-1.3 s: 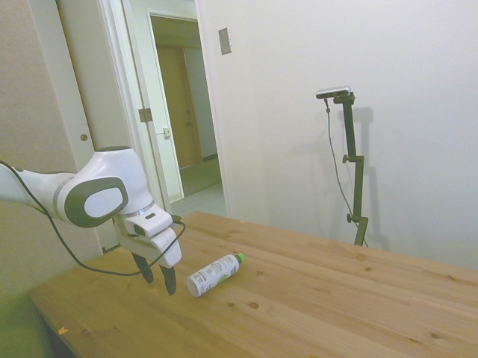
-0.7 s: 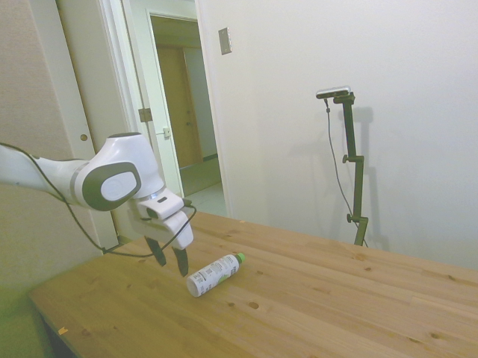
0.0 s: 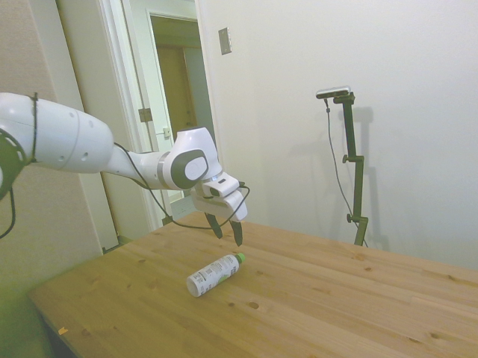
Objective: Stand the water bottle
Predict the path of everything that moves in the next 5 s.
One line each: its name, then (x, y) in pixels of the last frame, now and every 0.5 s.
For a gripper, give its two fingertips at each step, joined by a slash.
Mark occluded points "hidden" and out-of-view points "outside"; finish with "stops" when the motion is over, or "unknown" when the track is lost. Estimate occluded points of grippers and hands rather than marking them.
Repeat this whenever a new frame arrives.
white bottle with green cap: (215, 274) (215, 274) (215, 274) (215, 274) (218, 268) (221, 262) (232, 245) (250, 228) (262, 232) (269, 239) (269, 240)
gripper: (240, 242)/(222, 236) (251, 259)/(234, 252) (248, 264)/(232, 257) (247, 265)/(232, 259) (245, 265)/(236, 261) (245, 255)/(241, 253) (250, 215)/(246, 213) (260, 199)/(257, 197) (269, 206)/(266, 204) (274, 213)/(271, 210) (274, 215)/(271, 212)

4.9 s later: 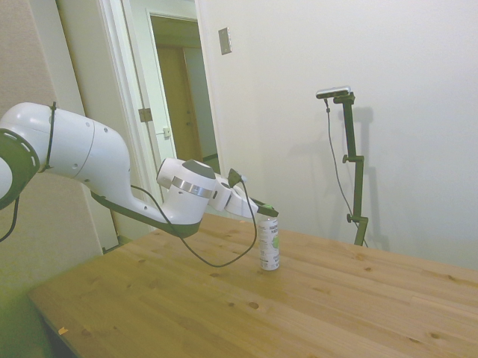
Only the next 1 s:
gripper: (274, 213)/(271, 210) (271, 213)/(265, 206) (244, 221)/(235, 212)

